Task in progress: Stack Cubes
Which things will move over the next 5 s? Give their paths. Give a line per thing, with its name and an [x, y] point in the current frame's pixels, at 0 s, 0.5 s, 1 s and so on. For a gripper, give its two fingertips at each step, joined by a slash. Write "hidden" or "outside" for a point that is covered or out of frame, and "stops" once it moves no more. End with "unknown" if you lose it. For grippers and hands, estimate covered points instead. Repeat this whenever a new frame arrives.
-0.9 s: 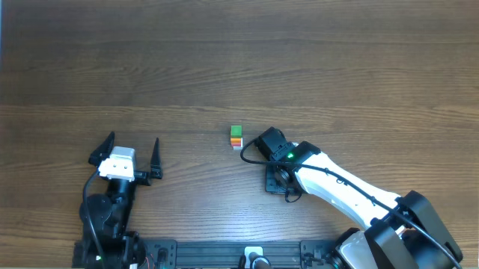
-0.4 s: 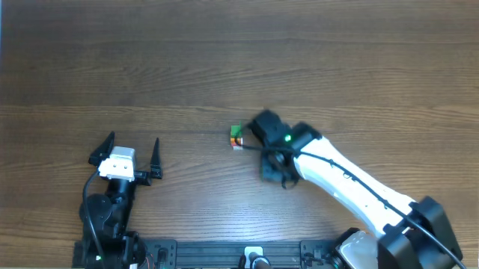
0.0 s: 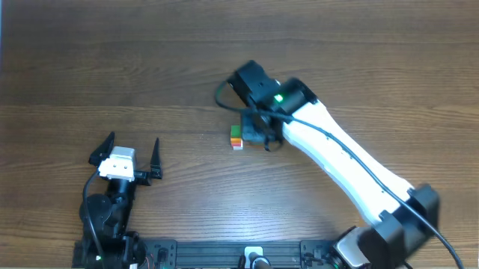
robot's right gripper: [256, 132]/[263, 132] [235, 127]/[242, 126] [232, 127]/[239, 126] [232, 128]/[239, 127] [232, 128]/[239, 127] [231, 128]/[239, 127] [230, 129]/[240, 128] [216, 129]/[252, 125] [221, 86]/[259, 82] [296, 49]/[341, 46] [335, 88]/[380, 93]

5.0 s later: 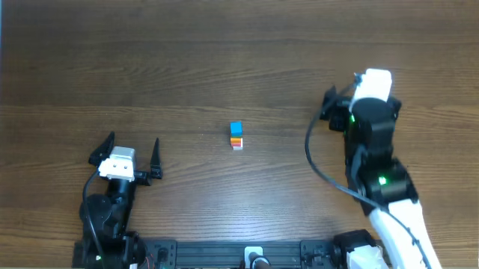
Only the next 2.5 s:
robot's right gripper: [335, 88]/[380, 93] [346, 120]/[388, 127] [334, 135]/[374, 137] stops

